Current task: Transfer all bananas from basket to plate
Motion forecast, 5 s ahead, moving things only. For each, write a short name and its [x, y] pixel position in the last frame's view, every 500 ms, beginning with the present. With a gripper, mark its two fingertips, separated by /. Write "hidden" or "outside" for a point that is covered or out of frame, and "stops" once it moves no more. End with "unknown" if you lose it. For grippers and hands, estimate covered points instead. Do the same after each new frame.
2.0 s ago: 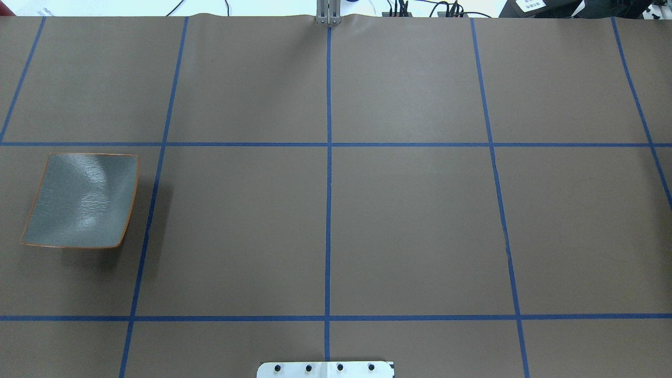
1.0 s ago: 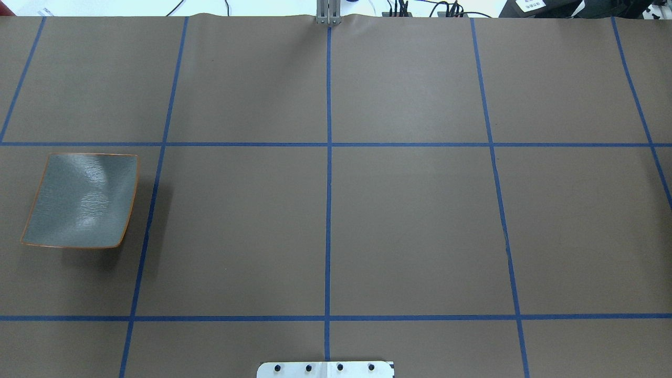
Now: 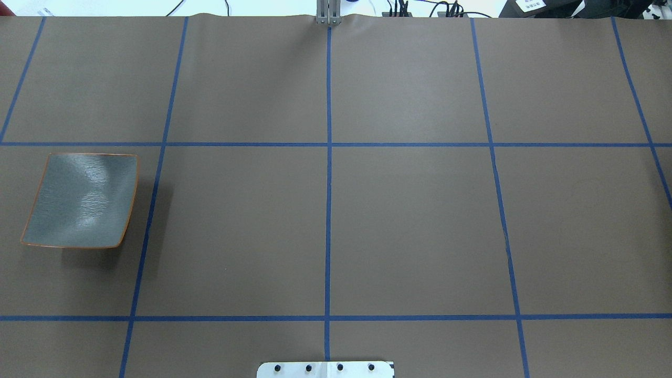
yellow banana: hidden hidden hidden hidden hidden hidden hidden [545, 97] [448, 126] [362, 152] [354, 157]
robot's left gripper: outside outside outside outside outside outside outside [6, 64]/[43, 72] [116, 88]/[150, 86] [178, 98]/[208, 82] [237, 129]/[267, 106]
robot's right gripper: outside outside outside outside outside outside [632, 52]/[648, 56] [524, 59]/[541, 67] [441, 83]/[456, 94] [365, 117]/[378, 132] [355, 124]/[368, 138]

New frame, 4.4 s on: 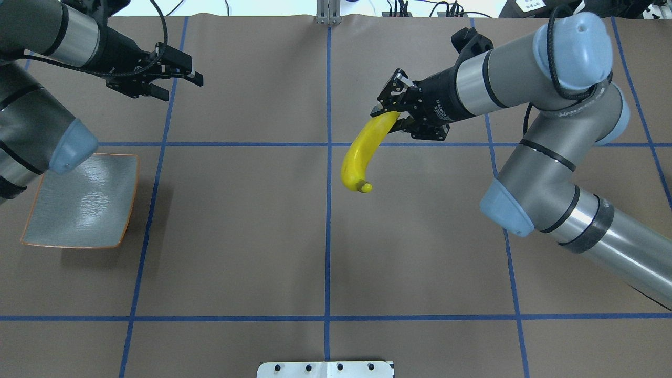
yellow banana: [363, 151] [355, 157] [347, 162] [344, 165] [343, 166] [343, 168] [343, 170] [345, 167] [305, 166] [223, 166] [129, 171]
robot's left gripper: [170, 96]/[202, 83] [230, 125]/[259, 101] [279, 153]/[311, 132] [307, 176]/[342, 157] [319, 187]/[354, 170] [325, 190]/[356, 175] [337, 188]/[355, 179] [335, 190]/[351, 182] [316, 190]/[332, 182] [219, 191]/[233, 182] [128, 197]/[141, 187]
robot's right gripper: [371, 114]/[384, 128] [355, 123]/[368, 138] [354, 125]/[367, 139] [353, 125]/[366, 139] [352, 127]/[366, 141] [352, 128]/[365, 142] [351, 130]/[364, 144] [348, 119]/[376, 149] [362, 106]/[390, 141] [403, 93]/[429, 128] [421, 86]/[446, 121]

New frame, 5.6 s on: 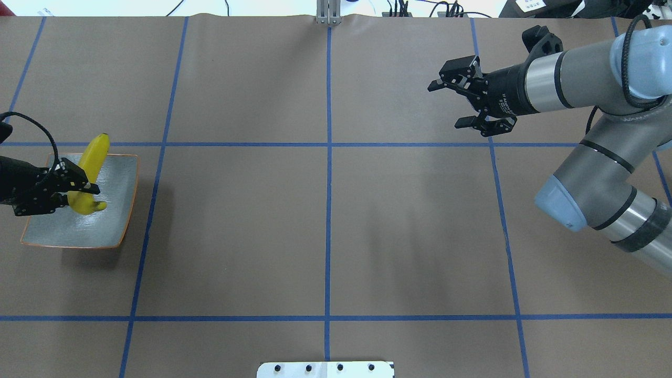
yellow banana: [88, 175] [87, 190] [77, 194] [89, 192] stops
robot's left gripper: [86, 201]/[99, 190] [67, 206]/[81, 196] [41, 210]/[71, 191] [32, 181]/[63, 161] [27, 148]/[62, 132] [29, 144]/[64, 129] [28, 146]/[64, 131] [28, 148]/[64, 133] stops
robot's right gripper: [428, 89]/[452, 123] [428, 90]/[452, 123] [443, 80]/[467, 113] [518, 88]/[546, 111] [602, 112]/[632, 125] [636, 132]/[668, 139] [665, 155]/outside [665, 176]/outside [666, 181]/outside outside outside

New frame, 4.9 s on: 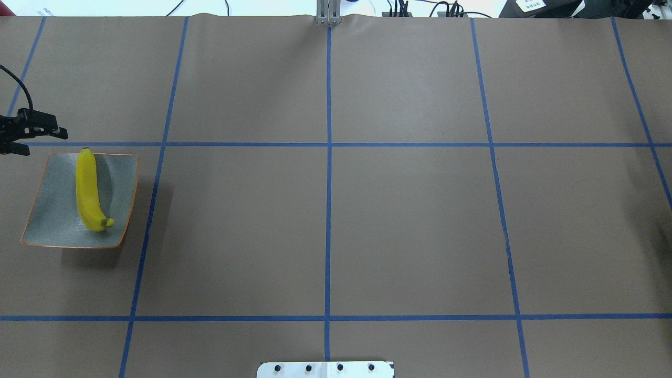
curved bright yellow banana: hidden hidden hidden hidden hidden hidden hidden hidden [598, 158] [491, 154] [433, 169]
robot's left gripper: [30, 150]/[66, 135] [31, 151]/[66, 136] [31, 151]/[66, 136] [32, 152]/[67, 138] [33, 152]/[68, 138] [33, 152]/[68, 138] [33, 152]/[68, 138] [58, 144]/[92, 131] [129, 133]/[160, 115] [197, 132]/[226, 104] [257, 146]/[287, 111]
robot's right gripper: outside outside outside outside outside outside outside [645, 140]/[660, 140] [569, 113]/[584, 117] [478, 108]/[493, 115] [414, 131]/[429, 139]

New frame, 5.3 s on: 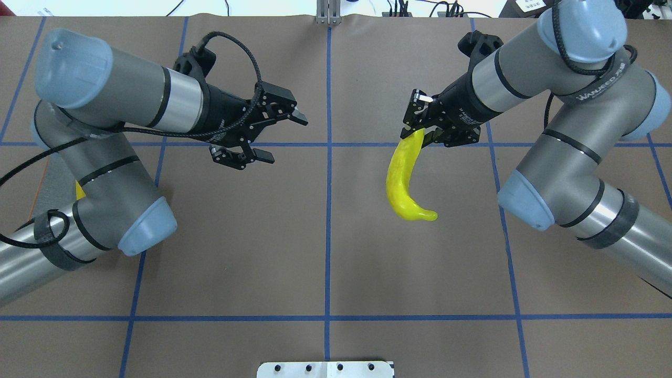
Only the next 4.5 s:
curved bright yellow banana: [404, 180] [386, 190] [371, 198] [367, 199] [363, 201] [363, 201] [363, 200] [360, 199] [328, 192] [222, 172]
robot's left gripper: [285, 166]/[316, 132] [325, 200]/[359, 169] [336, 211]/[371, 183] [347, 220]/[382, 192] [348, 224]/[383, 199] [352, 226]/[382, 206] [359, 223]/[376, 213] [359, 224]/[374, 215] [341, 220]/[355, 211] [239, 191]/[251, 181]
robot's right gripper: [391, 140]/[406, 149] [373, 150]/[388, 158] [370, 152]/[385, 159] [363, 152]/[379, 160] [360, 154]/[376, 162] [360, 154]/[375, 162] [359, 154]/[375, 162] [347, 145]/[383, 163] [350, 140]/[389, 161] [361, 136]/[399, 158]

